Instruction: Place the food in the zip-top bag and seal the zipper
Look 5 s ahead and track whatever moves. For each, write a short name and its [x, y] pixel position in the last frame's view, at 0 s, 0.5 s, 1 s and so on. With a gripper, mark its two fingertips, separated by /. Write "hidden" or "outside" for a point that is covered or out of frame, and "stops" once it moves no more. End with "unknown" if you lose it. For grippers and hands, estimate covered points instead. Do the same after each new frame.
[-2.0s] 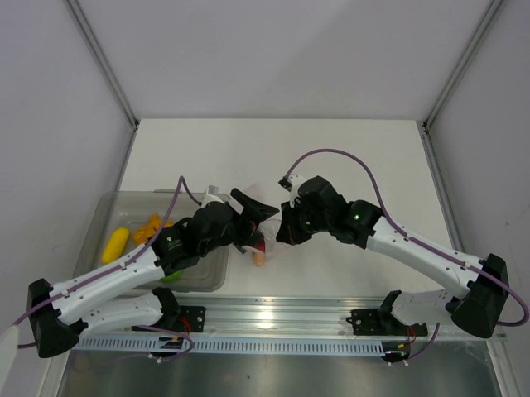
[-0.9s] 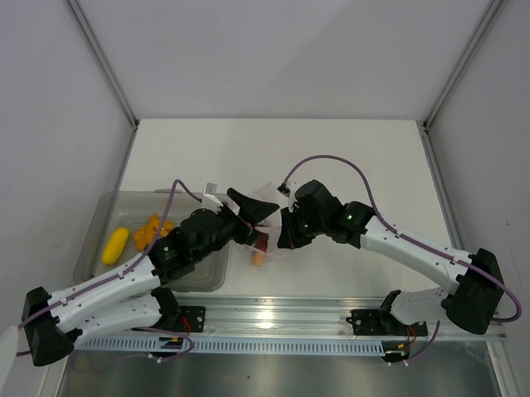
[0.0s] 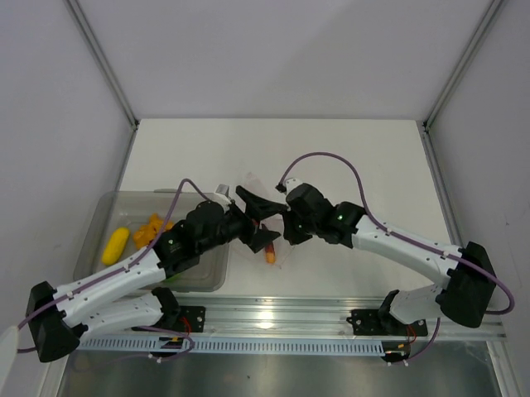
clear zip-top bag: [265, 224] [286, 223] [311, 219] [339, 210] [333, 208] [321, 215] [317, 221] [319, 222] [320, 223] [320, 222] [319, 215]
red and orange meat slice: [267, 244] [293, 236] [317, 231] [340, 227] [347, 226] [341, 234] [339, 237] [339, 239] [340, 240] [340, 238] [337, 233]
round green fruit: [169, 269] [169, 269] [169, 269] [169, 269] [169, 269] [169, 269] [169, 269] [169, 269] [170, 268] [172, 252] [212, 213]
robot's left gripper: [279, 232]/[286, 207] [281, 242]/[289, 233] [231, 231]/[249, 222] [201, 235]/[220, 216] [178, 258]/[199, 234] [156, 259]/[177, 235] [153, 279]/[173, 254] [158, 283]/[178, 260] [166, 280]/[179, 262] [168, 262]/[182, 243] [213, 220]/[224, 212]
robot's right gripper: [285, 235]/[285, 235] [307, 217]/[307, 217] [335, 201]/[335, 201] [366, 188]/[366, 188] [337, 192]/[337, 192] [316, 209]/[316, 209] [313, 214]/[313, 214] [315, 216]/[315, 216] [315, 216]/[315, 216] [316, 214]/[316, 214] [312, 208]/[312, 208]

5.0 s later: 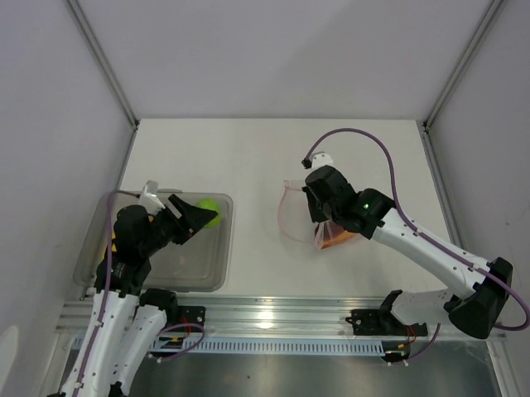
clear zip-top bag: [319, 215] [318, 217] [317, 218] [317, 218] [317, 219] [318, 221] [319, 223] [319, 224] [319, 225] [317, 228] [315, 230]
round green fruit: [208, 213] [254, 217] [282, 218] hidden hidden hidden hidden hidden hidden hidden hidden
robot's left gripper: [205, 223]/[216, 213] [263, 227]/[274, 230] [275, 224]/[290, 226] [274, 222]/[296, 224] [265, 215]/[285, 218] [219, 213]/[242, 208] [184, 231]/[207, 214] [179, 244]/[197, 221] [166, 251]/[179, 224] [150, 261]/[155, 232] [134, 266]/[130, 238]
robot's right gripper: [313, 207]/[313, 207] [305, 212]/[305, 212] [305, 210]/[305, 210] [305, 210]/[305, 210] [306, 210]/[306, 210] [307, 213]/[307, 213] [307, 213]/[307, 213] [308, 217]/[308, 217] [307, 217]/[307, 217] [306, 219]/[306, 219] [302, 224]/[302, 224]

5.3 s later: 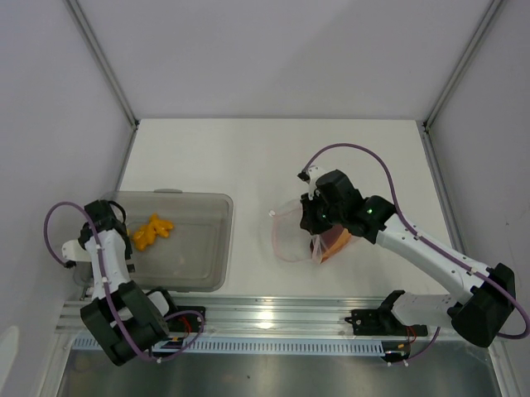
clear zip-top bag: [314, 231] [314, 232] [313, 233] [312, 233] [314, 233] [316, 226] [313, 219] [304, 220] [295, 217] [296, 212] [294, 213]
red and orange meat slice: [332, 241] [331, 243] [331, 244] [331, 244] [332, 243] [332, 238] [327, 234] [316, 235] [301, 237] [294, 239] [293, 240]
round green fruit: hidden hidden hidden hidden hidden hidden hidden hidden [295, 210] [285, 213] [282, 215]
yellow squash: [116, 246] [117, 245] [115, 244] [119, 246] [124, 246] [138, 227] [179, 190] [233, 193] [260, 197] [276, 195] [277, 194]
robot's left gripper: [126, 270]/[120, 242] [119, 262]/[111, 236] [119, 262]/[108, 237] [121, 259]/[113, 238] [121, 253]/[117, 243] [129, 240]/[127, 229] [177, 189]/[180, 182] [235, 187]/[238, 193] [261, 187]/[266, 196] [278, 184]/[284, 194] [273, 166]/[291, 186]
robot's right gripper: [301, 225]/[301, 225] [300, 227]/[300, 227] [300, 228]/[300, 228] [299, 229]/[299, 229] [300, 228]/[300, 228] [302, 219]/[302, 219] [302, 210]/[302, 210] [291, 213]/[291, 213] [290, 200]/[290, 200] [294, 195]/[294, 195] [294, 196]/[294, 196]

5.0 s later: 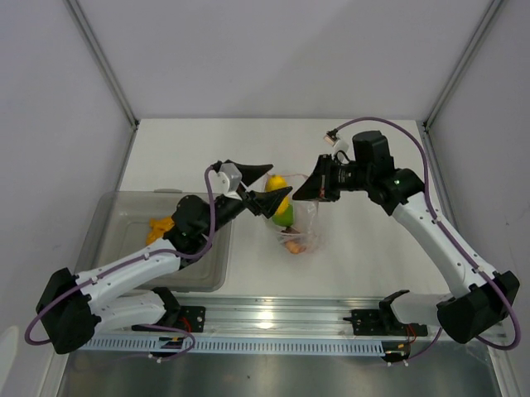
clear zip-top bag: [294, 213] [300, 215] [306, 218] [325, 216] [347, 214] [348, 217] [339, 223] [335, 225] stops
red and orange meat slice: [293, 240] [300, 240] [306, 241] [329, 237] [355, 234] [359, 235] [353, 239] [349, 240] stops
round green fruit: [282, 215] [284, 216] [285, 217] [316, 214] [353, 211] hidden hidden hidden hidden hidden hidden
yellow squash: [277, 194] [284, 214] [291, 233] [321, 229] [355, 220] [361, 220] [354, 223] [349, 225] stops
robot's left gripper: [273, 166]/[291, 186] [259, 161]/[282, 183] [197, 168]/[222, 163] [179, 199]/[200, 182] [176, 207]/[194, 188] [169, 233]/[182, 207] [157, 253]/[159, 224] [151, 266]/[150, 237] [155, 259]/[153, 230] [157, 258]/[156, 230] [157, 249]/[156, 233]
robot's right gripper: [294, 196]/[294, 196] [296, 200]/[296, 200] [311, 201]/[311, 201] [347, 185]/[347, 185] [370, 172]/[370, 172] [333, 205]/[333, 205] [323, 211]/[323, 211] [318, 214]/[318, 214] stops

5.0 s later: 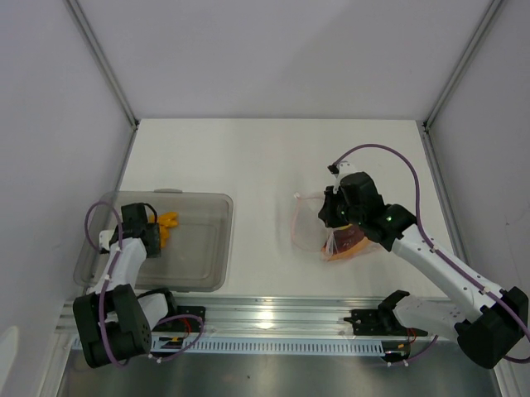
orange ginger root: [162, 228] [161, 228] [162, 230] [170, 231] [172, 231] [172, 231] [172, 231] [172, 231] [174, 230] [174, 229] [179, 214]
robot's left gripper: [157, 249]/[156, 233] [154, 246]/[153, 238] [151, 241]/[151, 241] [152, 242]/[152, 231] [153, 241]/[160, 218] [152, 226]/[173, 210] [151, 228]/[177, 221] [160, 237]/[185, 232] [163, 237]/[183, 233] [164, 234]/[182, 231] [163, 221]/[182, 218]

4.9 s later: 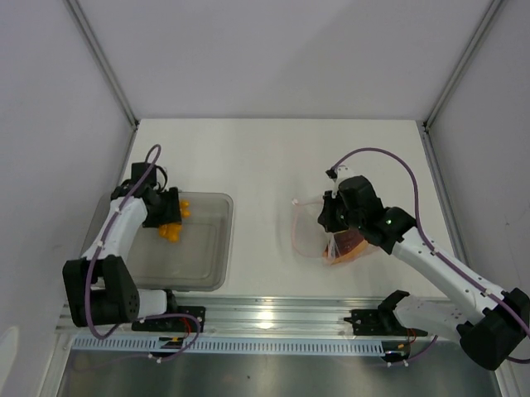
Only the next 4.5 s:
clear zip-top bag: [333, 231] [332, 224] [314, 226] [296, 229] stops
red and orange meat slice: [347, 246] [344, 240] [324, 242] [300, 249] [292, 251] [293, 250] [295, 251] stops
round green fruit: hidden hidden [310, 219] [289, 224] [278, 228] [278, 229] [282, 230] hidden hidden hidden
yellow squash: [344, 229] [342, 224] hidden [285, 246] [281, 246] [281, 245] [284, 247] [286, 247] hidden hidden
orange ginger root: [172, 220] [202, 193] [225, 183] [245, 187] [267, 192] [279, 193] [284, 198] [288, 217] [287, 231] [283, 239]
robot's left gripper: [161, 225]/[180, 222] [194, 199]/[210, 198] [226, 176]/[235, 188] [250, 178]/[255, 198] [272, 187]/[278, 205] [279, 188]/[289, 202] [282, 193]/[292, 207] [285, 202]/[294, 219] [282, 201]/[298, 224] [255, 198]/[274, 214]
robot's right gripper: [319, 219]/[319, 219] [319, 212]/[319, 212] [303, 210]/[303, 210] [292, 213]/[292, 213] [289, 210]/[289, 210] [291, 208]/[291, 208] [292, 210]/[292, 210] stops

